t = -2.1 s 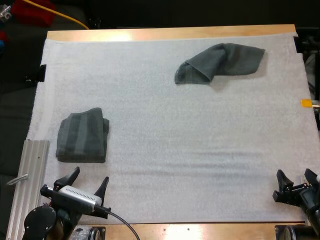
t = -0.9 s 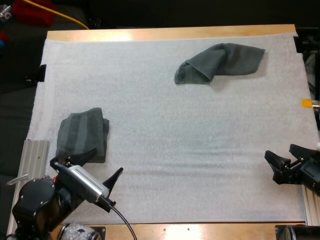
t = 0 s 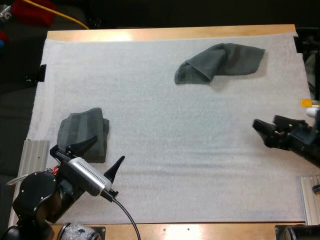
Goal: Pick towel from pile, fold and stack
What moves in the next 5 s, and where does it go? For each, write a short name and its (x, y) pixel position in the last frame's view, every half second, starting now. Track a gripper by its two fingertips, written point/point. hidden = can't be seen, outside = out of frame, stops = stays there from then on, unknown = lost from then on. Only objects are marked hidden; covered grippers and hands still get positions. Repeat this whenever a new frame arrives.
dark gray towel: (219, 63) (219, 63) (219, 63) (219, 63) (219, 63) (219, 63) (221, 64) (224, 67) (220, 84) (191, 115) (159, 126)
robot's right gripper: (255, 124)/(276, 113) (230, 105)/(250, 99) (222, 79)/(242, 78) (214, 72)/(232, 76) (205, 70)/(221, 75) (200, 68)/(215, 74) (207, 71)/(208, 71) (220, 66)/(220, 65) (224, 64)/(224, 64) (190, 91)/(191, 91) (151, 103)/(152, 102)

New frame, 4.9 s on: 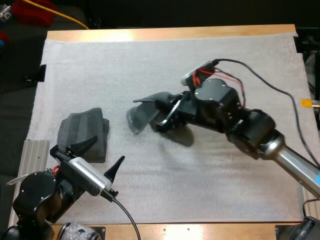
dark gray towel: (159, 119) (155, 152) (182, 152) (204, 146) stops
robot's left gripper: (98, 141)/(122, 158) (98, 141)/(122, 158) (98, 141)/(122, 158) (98, 141)/(122, 158) (98, 141)/(122, 158) (98, 141)/(122, 158) (98, 141)/(122, 158) (99, 149)/(122, 164) stops
robot's right gripper: (157, 98)/(157, 97) (168, 132)/(169, 132) (213, 133)/(214, 133) (235, 127)/(236, 126) (227, 132)/(247, 115) (236, 137)/(258, 121) (245, 158)/(268, 145) (249, 150)/(274, 143) (249, 149)/(269, 149) (243, 154)/(259, 159) (239, 150)/(252, 159)

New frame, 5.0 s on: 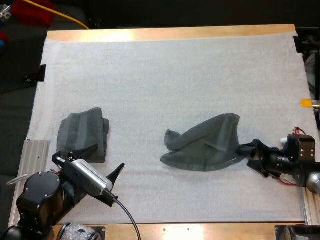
dark gray towel: (205, 145) (205, 145) (203, 143) (203, 144) (203, 144) (205, 145) (209, 147) (213, 151) stops
robot's left gripper: (99, 150)/(122, 165) (99, 150)/(122, 165) (99, 150)/(122, 165) (99, 150)/(122, 165) (99, 150)/(122, 165) (99, 150)/(122, 165) (120, 151)/(140, 163) (142, 156)/(158, 161) (156, 163)/(172, 168) (157, 162)/(174, 165) (162, 162)/(178, 164)
robot's right gripper: (239, 150)/(252, 159) (237, 149)/(249, 158) (228, 151)/(242, 158) (232, 150)/(243, 156) (239, 155)/(242, 156) (243, 153)/(244, 153) (255, 163)/(256, 163) (257, 165)/(258, 165) stops

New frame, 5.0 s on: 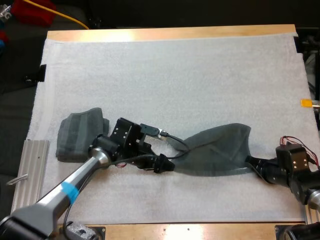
dark gray towel: (213, 151) (213, 151) (213, 151) (213, 150) (212, 150) (210, 148) (209, 141) (207, 137) (211, 156) (219, 180) (217, 184)
robot's left gripper: (162, 162)/(178, 164) (170, 166)/(183, 166) (175, 170)/(185, 169) (178, 171)/(182, 170) (176, 164)/(176, 164) (175, 161)/(175, 161) (174, 143)/(174, 143) (167, 128)/(168, 128) (162, 155)/(162, 155) (163, 181)/(163, 181) (161, 198)/(162, 198)
robot's right gripper: (257, 165)/(258, 165) (257, 165)/(258, 165) (257, 165)/(258, 165) (257, 165)/(258, 165) (257, 165)/(258, 165) (256, 159)/(257, 159) (248, 138)/(249, 137) (255, 117)/(256, 116) (264, 140)/(266, 139) (269, 169)/(270, 168) (272, 179)/(273, 178)

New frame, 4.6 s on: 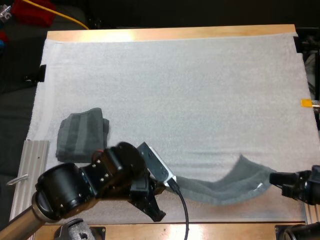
dark gray towel: (221, 184) (216, 185) (210, 178) (201, 163) (199, 159) (197, 153) (196, 145) (196, 139) stops
robot's left gripper: (164, 189)/(165, 189) (160, 197)/(160, 197) (163, 178)/(163, 178) (161, 151)/(161, 151) (163, 133)/(163, 133) (161, 121)/(161, 121) (160, 107)/(161, 107) (153, 110)/(163, 100) (155, 109)/(166, 100) (142, 116)/(157, 112) (139, 127)/(156, 128)
robot's right gripper: (271, 173)/(272, 173) (271, 179)/(272, 178) (260, 163)/(261, 163) (246, 129)/(247, 129) (235, 115)/(236, 115) (227, 108)/(228, 108) (228, 96)/(229, 96) (228, 89)/(234, 96) (218, 83)/(230, 90) (225, 101)/(241, 103) (236, 116)/(255, 116)

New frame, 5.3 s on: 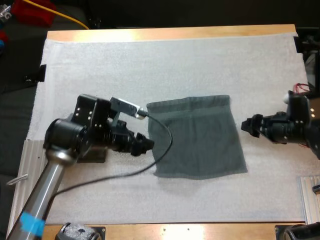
robot's left gripper: (137, 136)/(156, 140) (125, 151)/(144, 159) (124, 155)/(143, 164) (126, 156)/(144, 165) (126, 156)/(144, 165) (125, 157)/(143, 166) (124, 160)/(143, 169) (124, 160)/(143, 169) (124, 160)/(143, 169) (124, 160)/(143, 169) (129, 172)/(147, 175)
robot's right gripper: (243, 126)/(264, 124) (253, 140)/(275, 137) (261, 143)/(285, 139) (256, 145)/(278, 141) (245, 162)/(264, 161) (239, 165)/(255, 169) (237, 164)/(252, 171) (233, 160)/(247, 167) (235, 159)/(245, 165) (240, 162)/(241, 162) (244, 167)/(245, 167)

